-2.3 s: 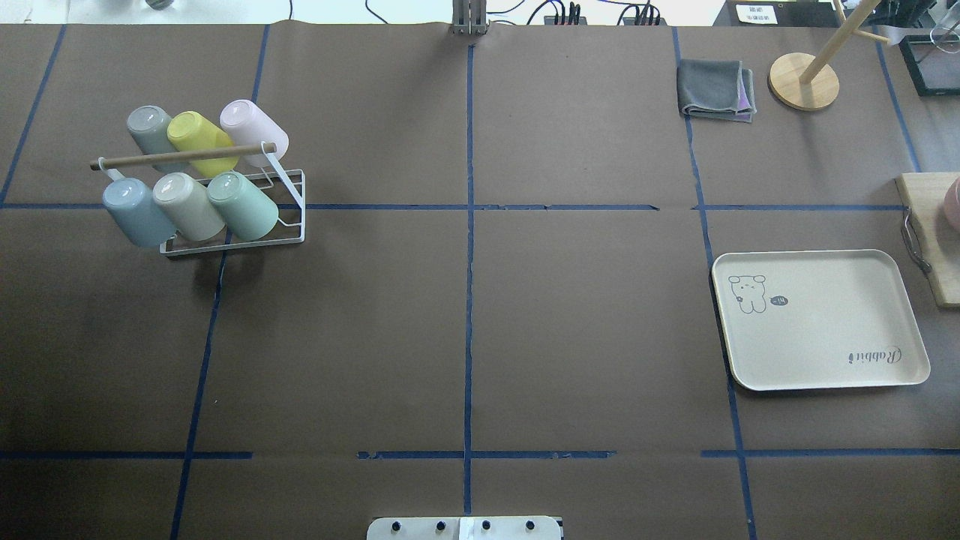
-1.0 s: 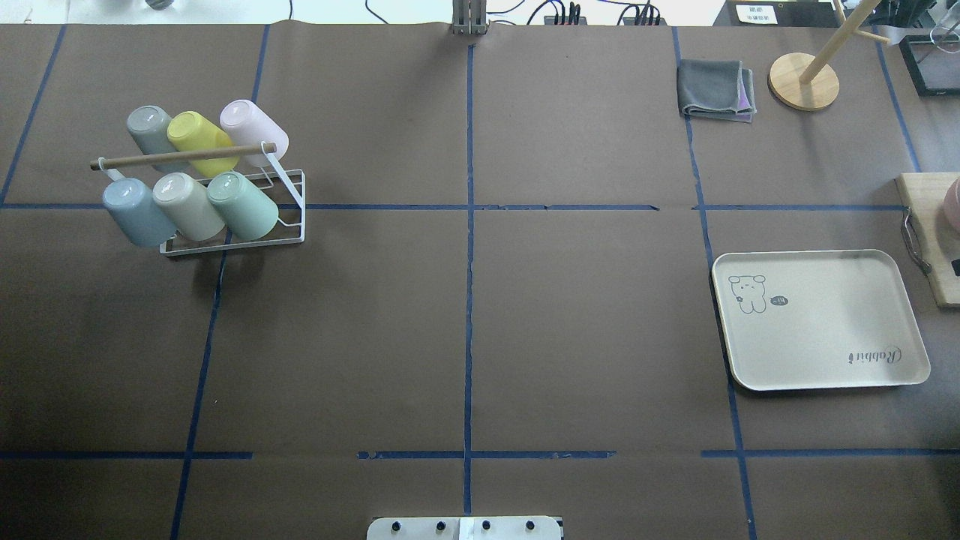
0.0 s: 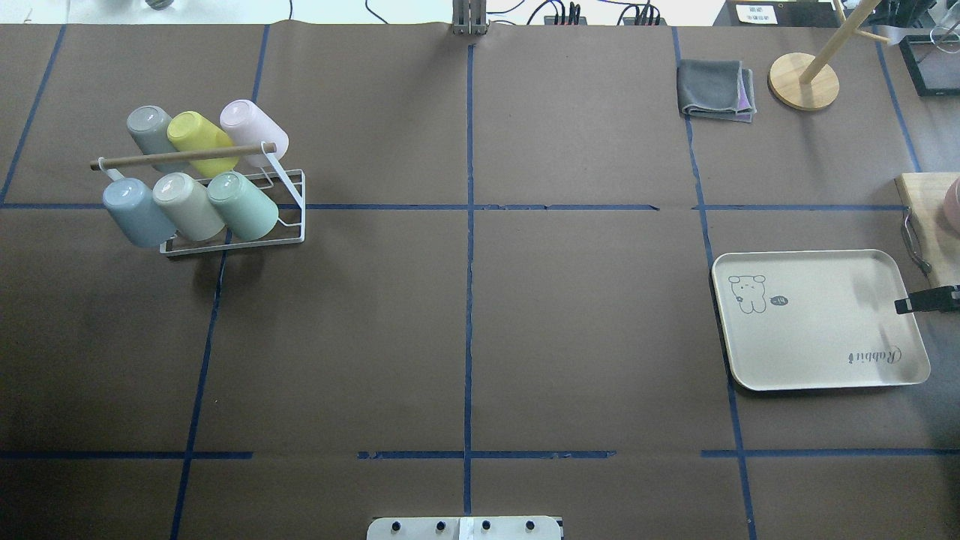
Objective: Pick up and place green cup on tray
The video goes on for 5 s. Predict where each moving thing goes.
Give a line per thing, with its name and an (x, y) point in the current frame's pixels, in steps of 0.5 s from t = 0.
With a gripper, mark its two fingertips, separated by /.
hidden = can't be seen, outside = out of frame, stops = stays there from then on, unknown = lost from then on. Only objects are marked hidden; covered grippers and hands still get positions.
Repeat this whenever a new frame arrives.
cream rectangular tray: (819, 320) (818, 322) (816, 324) (815, 327) (804, 326) (760, 301) (676, 251) (562, 240) (486, 264) (473, 285) (463, 305)
robot's right gripper: (897, 314)/(936, 313) (896, 320)/(923, 318) (896, 322)/(913, 321) (901, 323)/(904, 322) (896, 321)/(898, 321) (863, 299)/(865, 299) (777, 248)/(779, 248) (646, 228)/(648, 228) (572, 270)/(574, 270) (555, 297)/(558, 297) (556, 303)/(559, 303)

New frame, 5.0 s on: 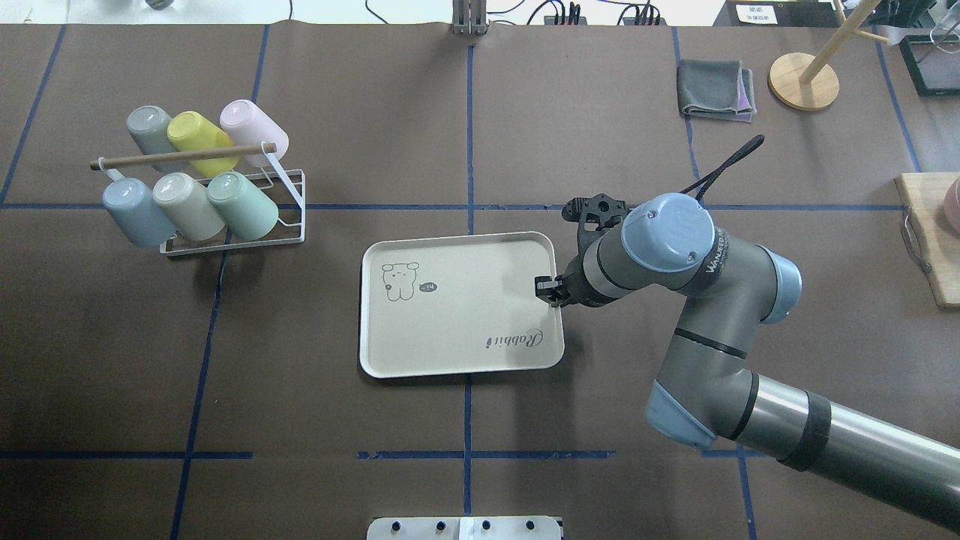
cream rectangular tray: (462, 305) (474, 306) (480, 308) stops
robot's right gripper: (556, 303)/(558, 303) (568, 305)/(571, 305) (576, 308)/(578, 308) (565, 313)/(581, 314) (559, 293)/(612, 297) (648, 224)/(708, 218) (822, 182)/(883, 163) outside outside stops

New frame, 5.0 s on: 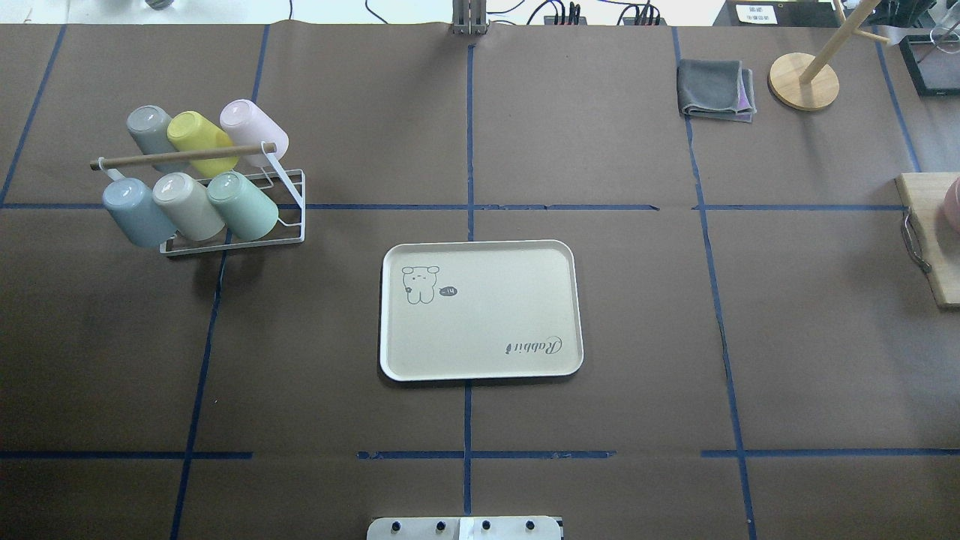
robot's left gripper: outside outside/(18, 102) (100, 91)/(131, 150) (150, 125)/(168, 192) (163, 131)/(148, 200) (198, 155)/(170, 218) (239, 168)/(208, 225) (246, 172)/(215, 226) (256, 176)/(226, 228) (262, 179)/(235, 230) (260, 183)/(235, 233)

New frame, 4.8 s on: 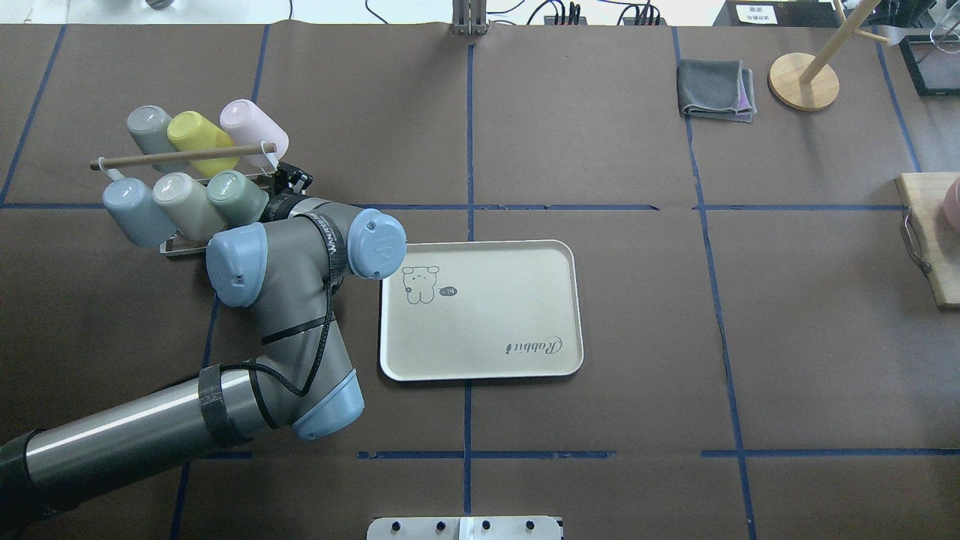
green cup: (242, 202) (240, 202) (238, 201) (237, 200) (234, 189) (223, 175) (194, 137) (173, 118) hidden hidden hidden
robot's left gripper: (261, 182)/(235, 232) (260, 185)/(236, 235) (257, 188)/(235, 234) (254, 190)/(237, 227) (253, 184)/(238, 218) (245, 170)/(229, 207) (229, 135)/(212, 177) (222, 116)/(214, 165) (263, 142)/(272, 190) (308, 158)/(331, 201) (350, 158)/(383, 196)

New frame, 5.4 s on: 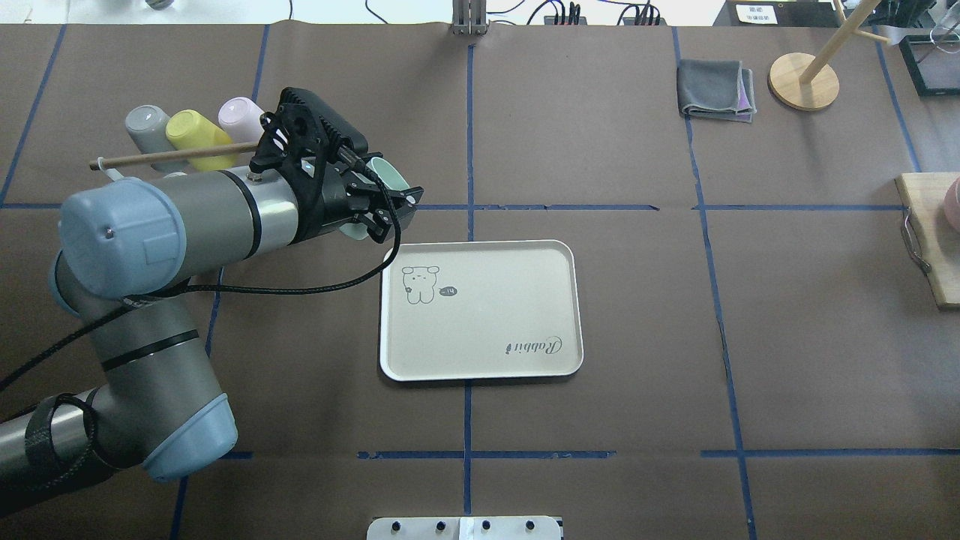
green cup: (375, 197) (413, 195) (441, 207) (458, 223) (468, 234) (477, 244) (472, 250) (467, 256) (461, 261) stops
robot's left gripper: (384, 160)/(420, 190) (413, 156)/(450, 178) (443, 174)/(478, 191) (450, 203)/(484, 218) (460, 212)/(493, 227) (469, 218)/(502, 234) (463, 230)/(499, 248) (436, 236)/(482, 262) (442, 236)/(489, 267) (446, 207)/(492, 241) (410, 174)/(455, 209)

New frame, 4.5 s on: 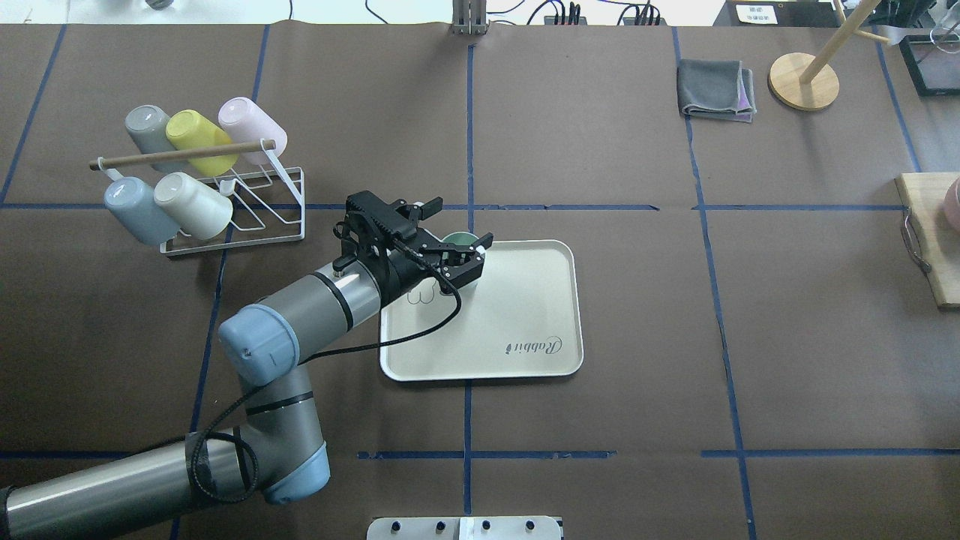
robot's left gripper: (444, 204)/(490, 238) (408, 173)/(454, 208) (363, 154)/(412, 190) (268, 130)/(314, 177) (102, 92)/(151, 140) outside outside outside outside outside outside

